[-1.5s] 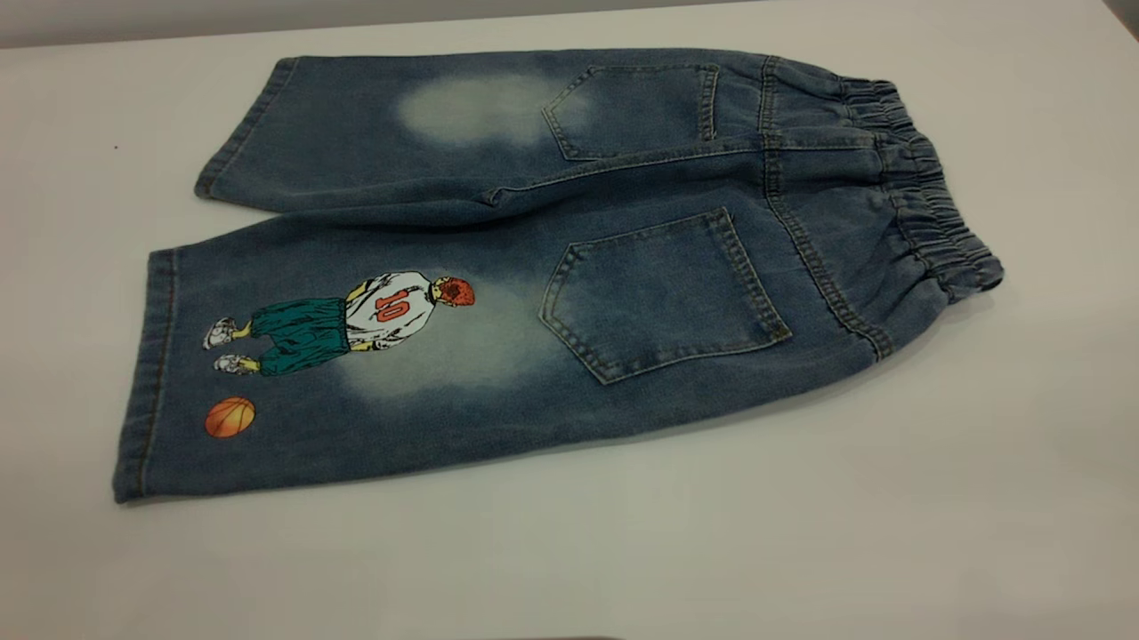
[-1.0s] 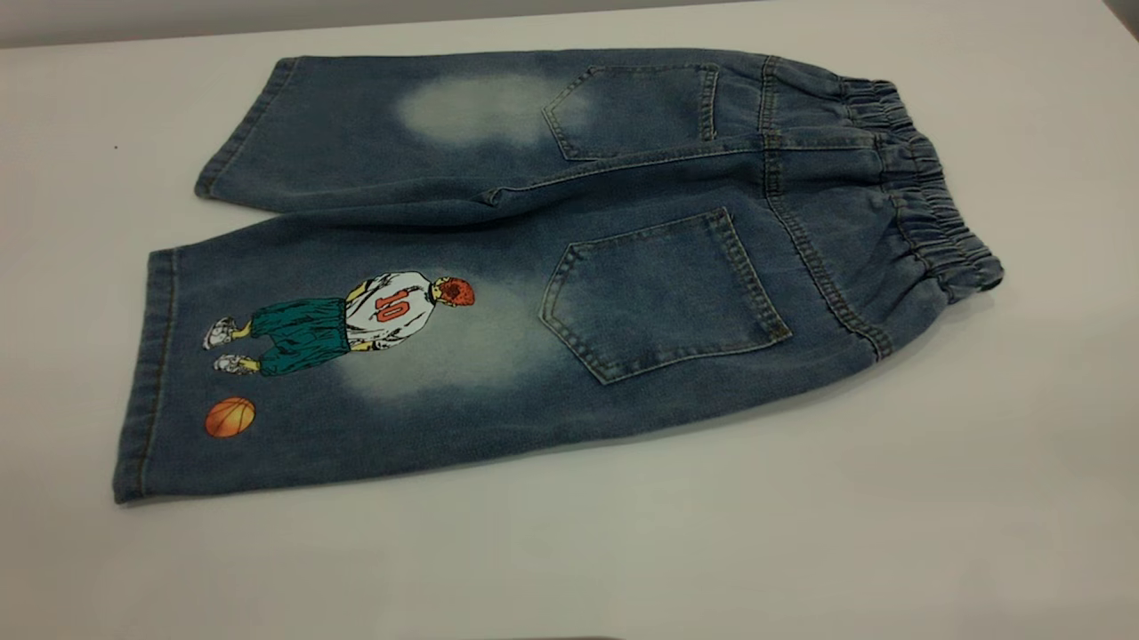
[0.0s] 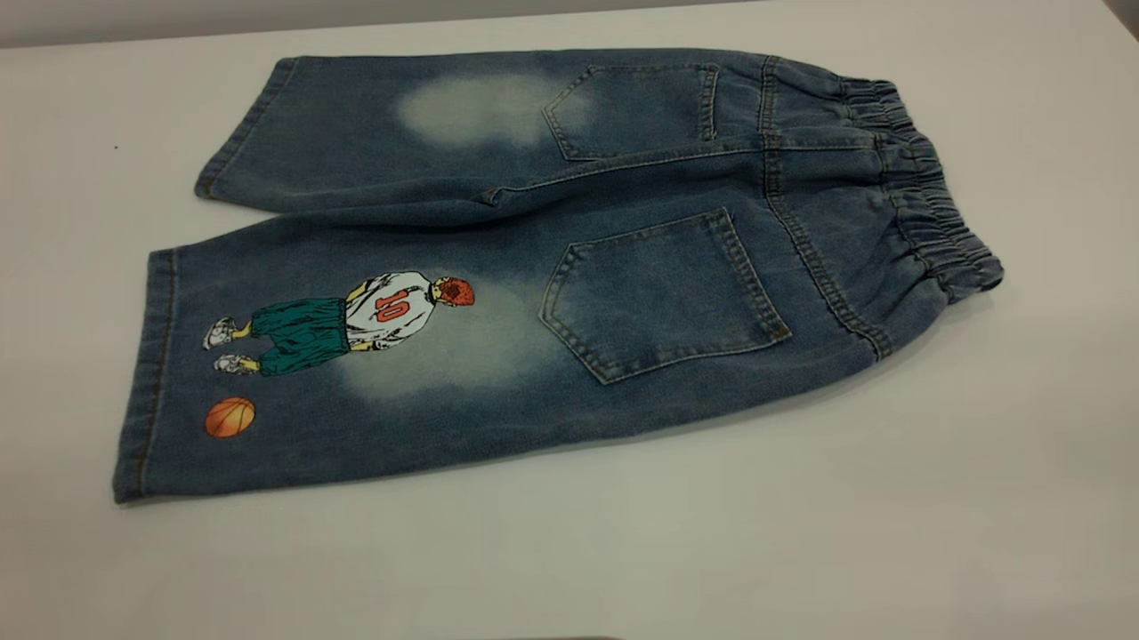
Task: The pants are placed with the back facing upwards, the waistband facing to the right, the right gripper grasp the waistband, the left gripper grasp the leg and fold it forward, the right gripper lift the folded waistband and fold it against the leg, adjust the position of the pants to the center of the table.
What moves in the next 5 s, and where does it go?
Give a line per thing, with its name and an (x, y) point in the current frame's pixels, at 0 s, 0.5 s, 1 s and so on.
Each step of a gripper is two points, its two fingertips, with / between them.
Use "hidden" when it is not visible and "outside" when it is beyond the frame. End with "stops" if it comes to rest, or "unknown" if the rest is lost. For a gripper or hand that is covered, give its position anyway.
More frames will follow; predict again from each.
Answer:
robot's left gripper: outside outside outside outside outside/(49, 89) outside/(64, 82) outside/(64, 81) outside/(66, 83) (16, 160)/(93, 139) outside/(64, 409) (103, 515)/(184, 512)
robot's right gripper: outside outside outside outside (947, 151)/(1025, 207) (910, 241)/(978, 291) (938, 237)/(996, 294) (923, 256)/(964, 303) (936, 277)/(939, 280) stops

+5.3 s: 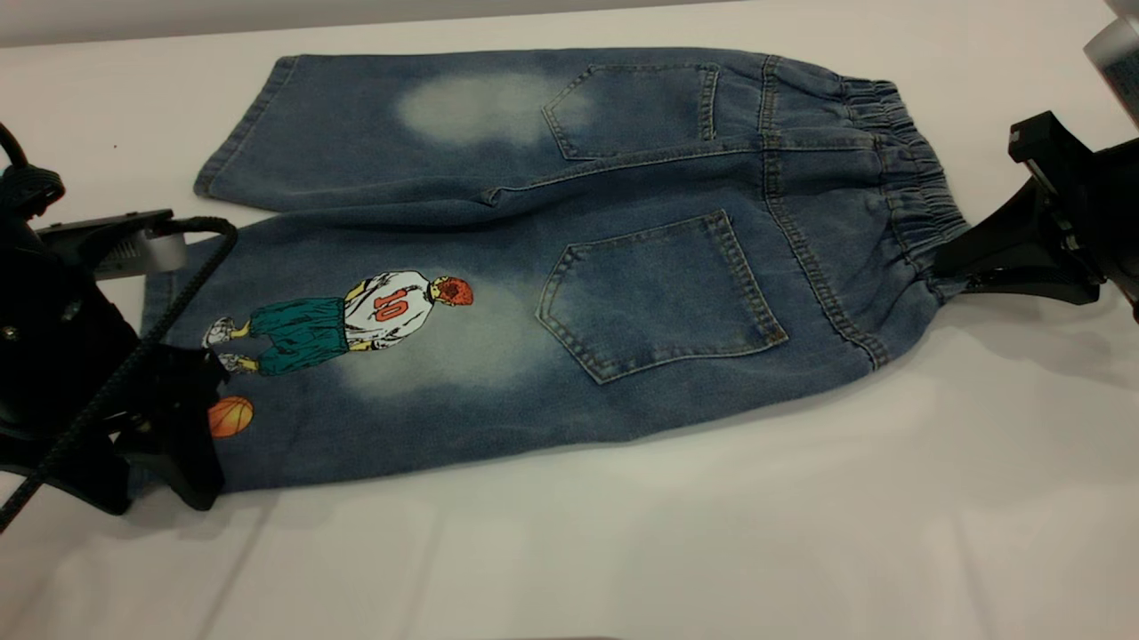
blue denim pants: (537, 258) (539, 254) (569, 199) (595, 166) (616, 146) (633, 146) (652, 128) (660, 124) stops
robot's left gripper: (124, 517)/(195, 516) (173, 477)/(177, 477) (106, 218)/(110, 218) (33, 36)/(37, 36) (164, 68)/(167, 68) (299, 31)/(302, 32) (369, 28)/(372, 29) outside outside (405, 35)/(457, 47) (415, 51)/(464, 62)
robot's right gripper: (932, 278)/(935, 282) (930, 280)/(933, 284) (967, 161)/(970, 164) (1049, 60)/(1053, 63) (1046, 74)/(1051, 77) (1012, 68)/(1016, 70) (998, 50)/(1002, 52) (1003, 24)/(1014, 32) outside/(1045, 24) (960, 58)/(1026, 101) (934, 128)/(993, 167)

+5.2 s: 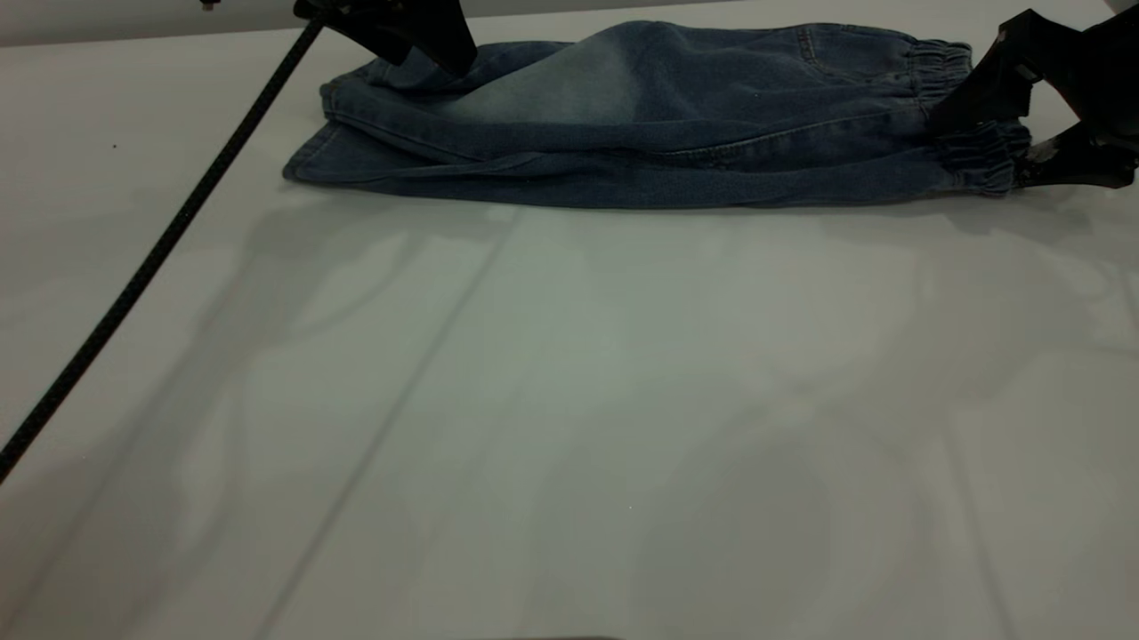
blue denim pants: (662, 119) (639, 116) (634, 118) (630, 119) (626, 121) (626, 121) (614, 121) (592, 122) (635, 116) (693, 109) (711, 109)
robot's left gripper: (415, 51)/(464, 62) (421, 65)/(470, 76) (532, 80)/(582, 98) (617, 123)/(664, 144) (633, 116)/(681, 133) (632, 117)/(681, 135) (632, 117)/(681, 135) (632, 117)/(681, 135) (647, 72)/(696, 89) (676, 141)/(726, 155) (591, 43)/(640, 56)
robot's right gripper: (929, 140)/(985, 178) (943, 172)/(950, 177) (926, 40)/(928, 41) outside (943, 64)/(1007, 102) (930, 116)/(990, 146) (845, 142)/(900, 163) (856, 172)/(864, 174) (931, 76)/(936, 78) outside outside

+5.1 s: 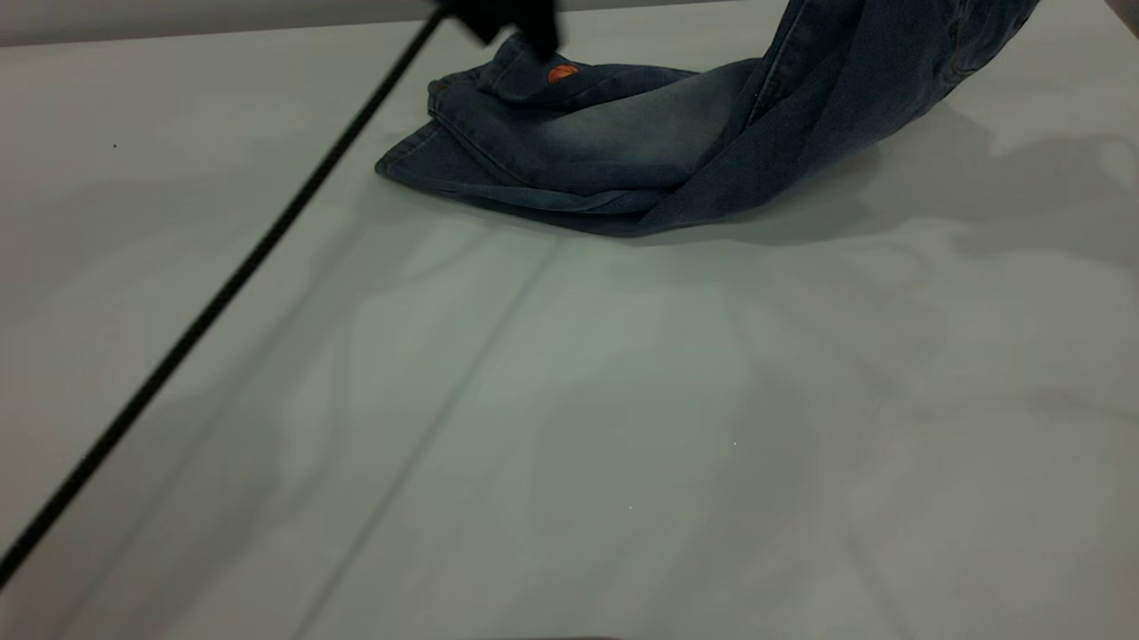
blue denim pants: (712, 110) (685, 114) (657, 118) (627, 124) (592, 135) (565, 140) (553, 143) (553, 146) (558, 148) stops
robot's left gripper: (517, 33)/(564, 47) (464, 154)/(506, 170) (545, 159)/(589, 177) outside outside outside outside (519, 135)/(544, 167) (529, 185)/(575, 206) (589, 106)/(645, 114) outside

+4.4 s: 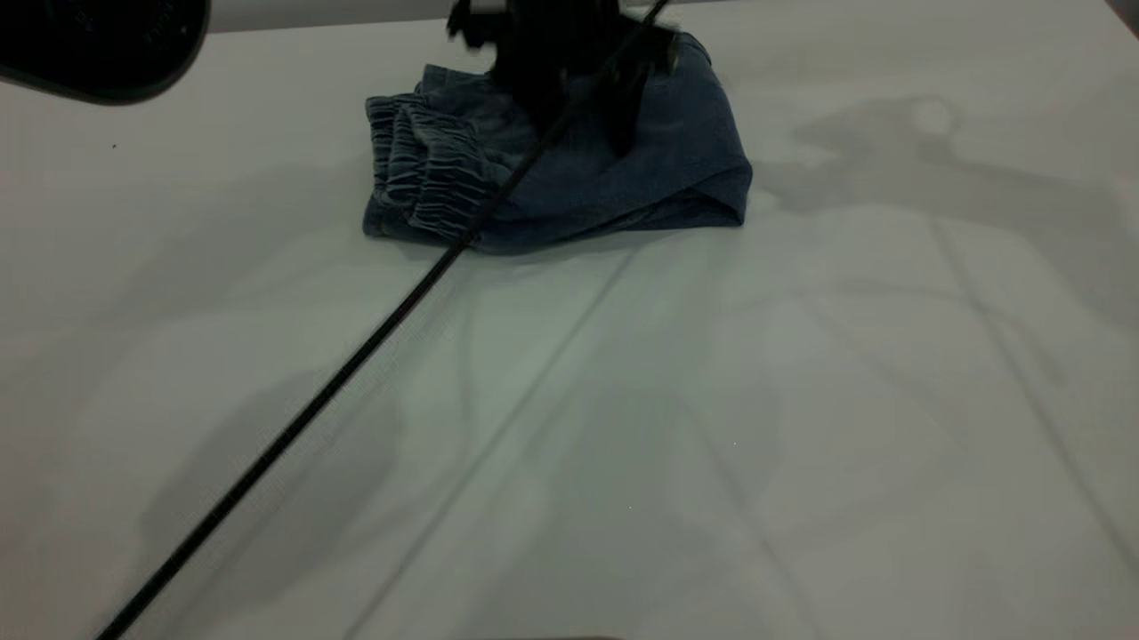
robot's left gripper: (582, 131)/(637, 139) outside outside outside outside outside outside outside outside outside outside

